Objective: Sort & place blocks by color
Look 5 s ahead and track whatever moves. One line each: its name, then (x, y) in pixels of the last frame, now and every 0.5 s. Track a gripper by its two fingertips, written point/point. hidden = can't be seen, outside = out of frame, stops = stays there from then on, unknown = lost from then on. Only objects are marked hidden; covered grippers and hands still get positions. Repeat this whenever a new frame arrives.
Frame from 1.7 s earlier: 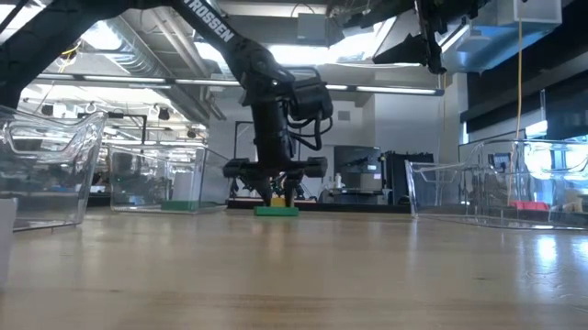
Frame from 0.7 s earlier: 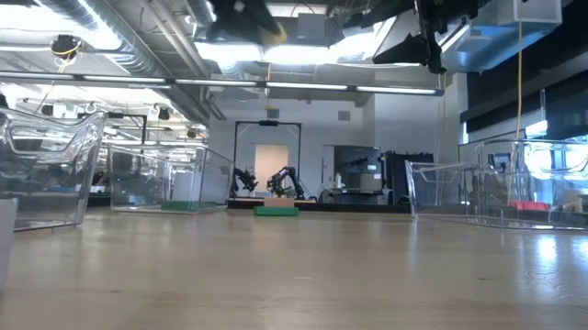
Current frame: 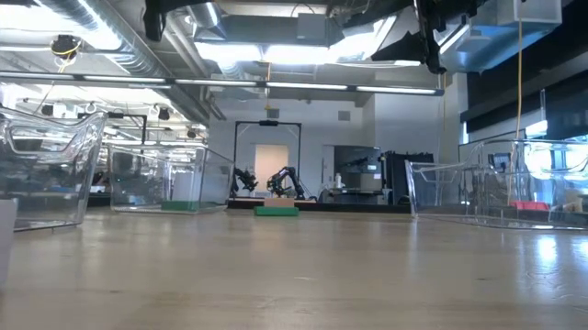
robot's left gripper: outside outside outside outside outside outside outside outside outside outside (259, 7)/outside
robot's right gripper: (359, 24)/(371, 58) (359, 23)/(371, 58) (359, 24)/(371, 59) (359, 24)/(371, 59) (359, 24)/(371, 59) (359, 24)/(371, 58) (357, 18)/(368, 54) (357, 14)/(367, 52) (360, 22)/(368, 57) (360, 36)/(366, 67) (357, 31)/(364, 63)

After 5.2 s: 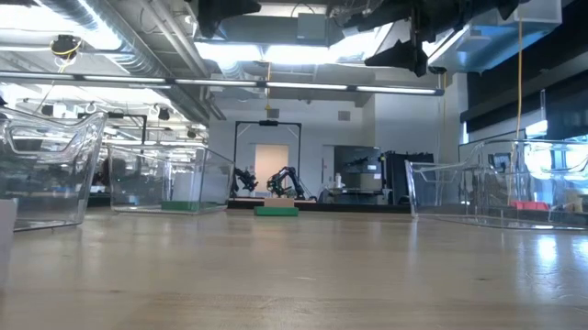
plain wooden block: (4, 243) (4, 243) (4, 243) (4, 243) (3, 243) (3, 242) (89, 124) (280, 24) (288, 30) (292, 29) (295, 23)
robot's left gripper: (260, 8)/outside (252, 26)/outside (193, 33)/outside (58, 102)/outside (46, 199)/outside (15, 270)/outside (114, 104)/(90, 84) (291, 41)/(294, 32) (294, 40)/(295, 35) (300, 26)/(301, 17) (302, 28)/(304, 18)
robot's right gripper: (357, 30)/(364, 64) (357, 42)/(369, 70) (359, 46)/(370, 72) (359, 46)/(370, 72) (359, 47)/(370, 72) (360, 48)/(371, 73) (360, 48)/(370, 73) (353, 8)/(356, 50) (293, 11)/(291, 54) (287, 5)/(281, 47) outside/(281, 29)

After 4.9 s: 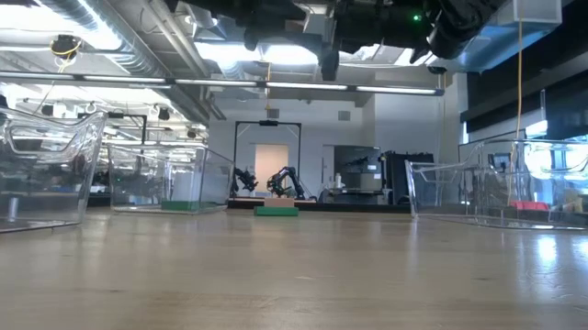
plain wooden block: (295, 24) (296, 19) (296, 16) (296, 11) (296, 6) (297, 4) (330, 6) (396, 58) (460, 141) (464, 186) (458, 202)
robot's left gripper: (303, 27)/(304, 17) (304, 22)/(306, 12) (304, 18)/(306, 7) (305, 12)/(306, 1) (305, 5)/outside (305, 6)/outside (296, 7)/outside outside outside outside outside
robot's right gripper: outside/(281, 33) outside/(282, 16) outside/(282, 13) outside/(281, 17) outside/(280, 17) outside/(281, 8) outside (381, 58)/(383, 73) (452, 149)/(462, 154) (450, 202)/(461, 203) (443, 205)/(463, 206)

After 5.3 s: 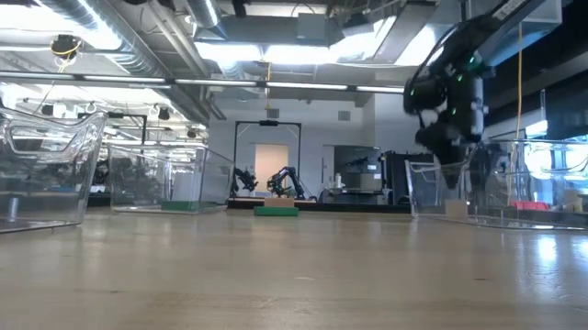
green rectangular block: (277, 211) (277, 211) (277, 211) (277, 211) (273, 192) (270, 173) (264, 131) (252, 54) (245, 8) stops
robot's left gripper: outside outside (287, 38)/(295, 11) (276, 154)/(289, 147) (261, 207)/(272, 208) (255, 216)/(258, 217) (286, 109)/(289, 106) (258, 17)/(259, 9) (251, 11)/(252, 3) stops
robot's right gripper: (450, 189)/(474, 192) (398, 38)/(395, 67) (389, 14)/(384, 40) (388, 9)/(383, 37) stops

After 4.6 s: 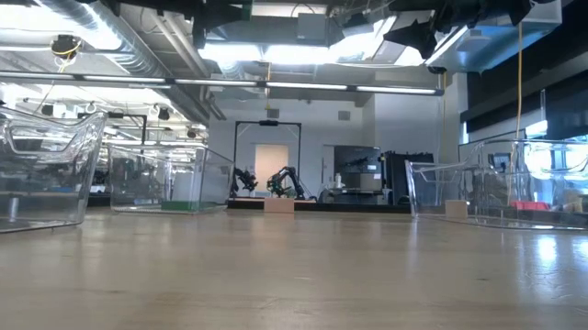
green rectangular block: (245, 8) (245, 8) (198, 79) (176, 160) (175, 181) (177, 189) (179, 197) stops
robot's left gripper: (251, 10)/(252, 2) (251, 10)/(252, 2) (197, 77)/(202, 74) (177, 165)/(184, 164) (177, 191)/(184, 191) (183, 169)/(204, 165) (233, 16)/outside outside outside outside outside
robot's right gripper: (388, 9)/(383, 37) (388, 8)/(383, 38) (388, 9)/(383, 39) (388, 11)/(384, 41) (389, 12)/(384, 41) (388, 12)/(384, 41) (388, 9)/(383, 39) (386, 3)/(382, 34) (369, 20)/(369, 53) (292, 113)/(299, 125) (282, 179)/(289, 181)

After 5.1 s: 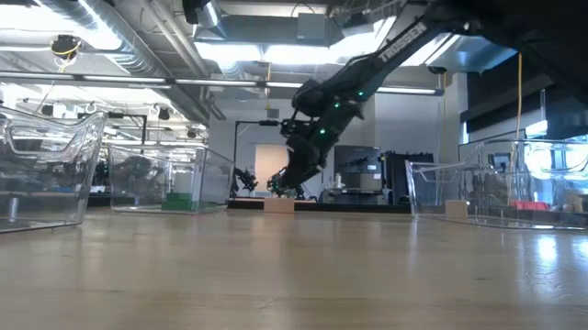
robot's left gripper: outside outside outside outside outside outside outside outside (253, 68)/(266, 52) (275, 135)/(291, 129) (277, 185)/(294, 182)
robot's right gripper: (282, 185)/(289, 186) (283, 181)/(283, 181) (284, 185)/(284, 185) (286, 198)/(286, 198) (283, 171)/(283, 171) (263, 186)/(263, 186) (276, 187)/(276, 187) (294, 196)/(294, 196) (326, 139)/(326, 139) (362, 56)/(362, 56) (378, 52)/(378, 52)

